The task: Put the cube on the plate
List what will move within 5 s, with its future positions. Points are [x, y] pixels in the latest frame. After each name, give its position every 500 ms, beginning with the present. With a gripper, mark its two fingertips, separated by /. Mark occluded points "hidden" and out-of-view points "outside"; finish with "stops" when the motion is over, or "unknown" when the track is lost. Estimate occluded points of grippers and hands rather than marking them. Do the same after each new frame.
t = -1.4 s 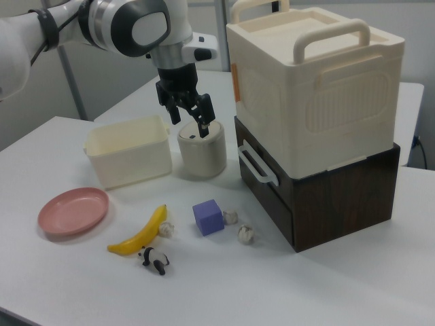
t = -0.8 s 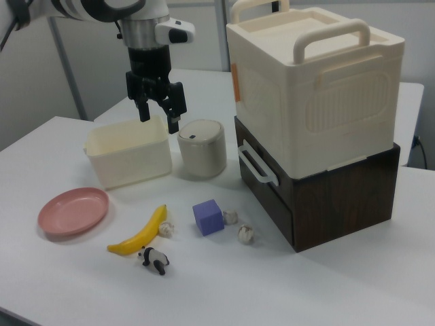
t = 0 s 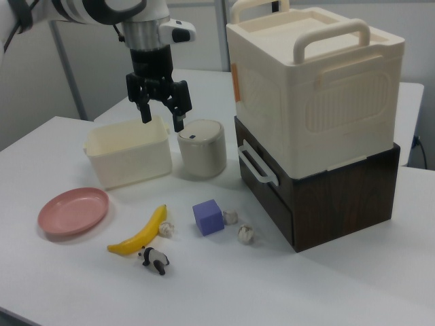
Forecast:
gripper: [179, 130]/[149, 123] [175, 124]/[145, 119] [177, 123]/[147, 119] [177, 127]/[146, 123] [177, 127]/[146, 123] [179, 129]/[148, 124] [179, 145]/[152, 138] [172, 174]/[165, 158] [190, 205]/[189, 190] [201, 212]/[200, 198] [204, 227]/[203, 214]

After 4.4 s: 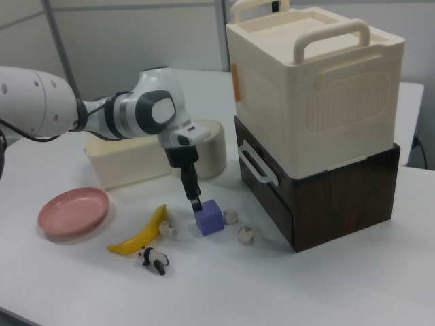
purple cube: [209, 217] [209, 218] [210, 217] [192, 214] [139, 208] [85, 202] [65, 201] [71, 205] [78, 208] stops
gripper: [199, 210]/[198, 196] [204, 227]/[203, 215] [206, 226]/[205, 218] [205, 217]/[203, 209] [147, 188]/[139, 185] [86, 193]/[78, 192] [59, 206]/[54, 204] [66, 208]/[63, 204] [75, 204]/[70, 197] [100, 160]/[91, 154] [133, 123]/[111, 117]

